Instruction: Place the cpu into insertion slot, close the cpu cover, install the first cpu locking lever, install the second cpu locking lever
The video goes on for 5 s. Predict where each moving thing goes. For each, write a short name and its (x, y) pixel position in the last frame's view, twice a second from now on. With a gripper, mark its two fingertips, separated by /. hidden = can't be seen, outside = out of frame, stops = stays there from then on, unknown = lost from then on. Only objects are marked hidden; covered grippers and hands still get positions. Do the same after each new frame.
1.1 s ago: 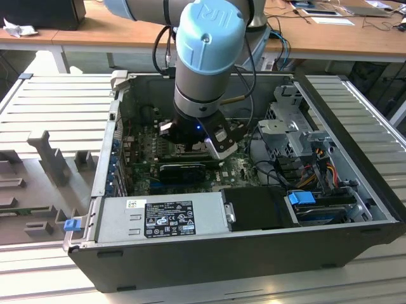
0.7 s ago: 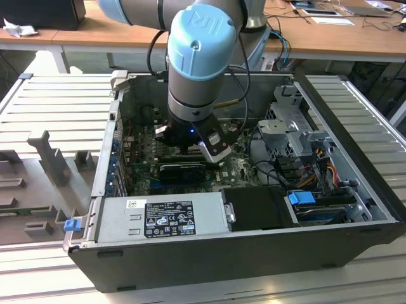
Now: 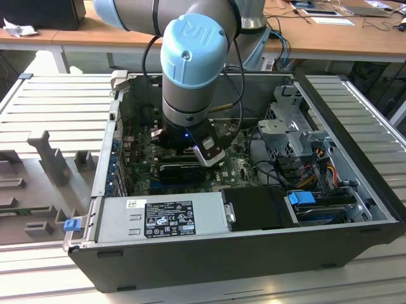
gripper: (180, 154)/(180, 154) (177, 155)/(177, 155) (176, 153)/(175, 153) (175, 153)/(175, 153) (175, 152)/(175, 152) (176, 149)/(176, 149) (183, 142)/(183, 142) (192, 141)/(192, 141) (193, 144)/(193, 144) (188, 148)/(188, 148) (180, 153)/(180, 153)

